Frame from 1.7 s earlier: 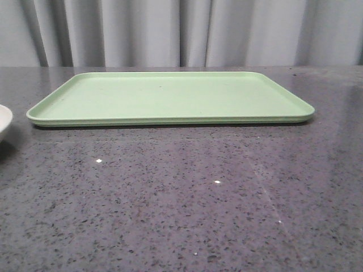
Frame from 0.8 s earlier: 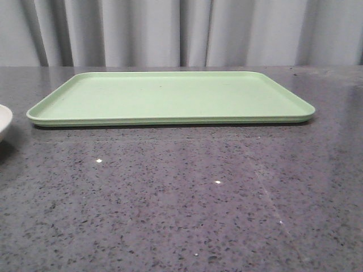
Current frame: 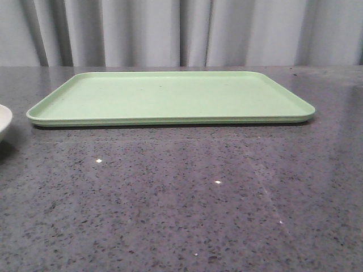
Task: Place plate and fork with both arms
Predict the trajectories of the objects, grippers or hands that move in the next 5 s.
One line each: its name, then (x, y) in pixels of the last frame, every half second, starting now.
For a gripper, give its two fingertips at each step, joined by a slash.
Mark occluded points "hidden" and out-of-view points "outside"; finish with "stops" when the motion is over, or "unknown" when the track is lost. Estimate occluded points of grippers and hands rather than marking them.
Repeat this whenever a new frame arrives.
pale pink plate: (6, 122) (6, 122) (6, 122) (6, 122) (6, 122) (6, 122) (8, 125) (11, 128) (28, 36) (91, 52) (145, 77)
yellow plastic fork: hidden hidden hidden hidden hidden hidden hidden hidden (6, 19) (97, 49) (166, 75)
light blue plastic spoon: hidden hidden hidden hidden hidden hidden hidden hidden hidden (118, 63) (135, 76)
robot's left gripper: outside outside outside outside outside outside outside outside outside (14, 45)/(16, 44) (109, 82)/(110, 81)

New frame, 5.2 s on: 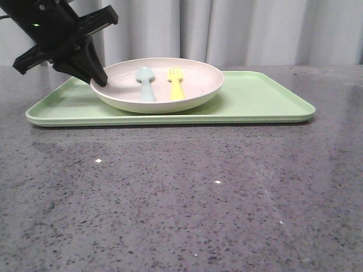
pale pink plate: (157, 86) (160, 92) stops
yellow plastic fork: (176, 83) (177, 89) (177, 89) (177, 89) (177, 89) (177, 89) (177, 89) (186, 85) (219, 66) (246, 55) (248, 81)
robot's left gripper: (111, 90)/(113, 89) (106, 92)/(119, 86) (69, 54)/(85, 48) outside outside stops
robot's right gripper: outside outside outside outside (226, 27)/(262, 29) (179, 90)/(210, 89) (180, 108)/(208, 106) (190, 107)/(200, 106) (205, 74)/(215, 74) (261, 76)/(266, 76) (260, 92)/(278, 92)

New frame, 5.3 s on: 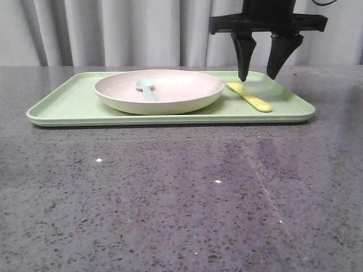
robot's right gripper: (257, 91)/(282, 91) (285, 62)/(314, 63) outside outside stops

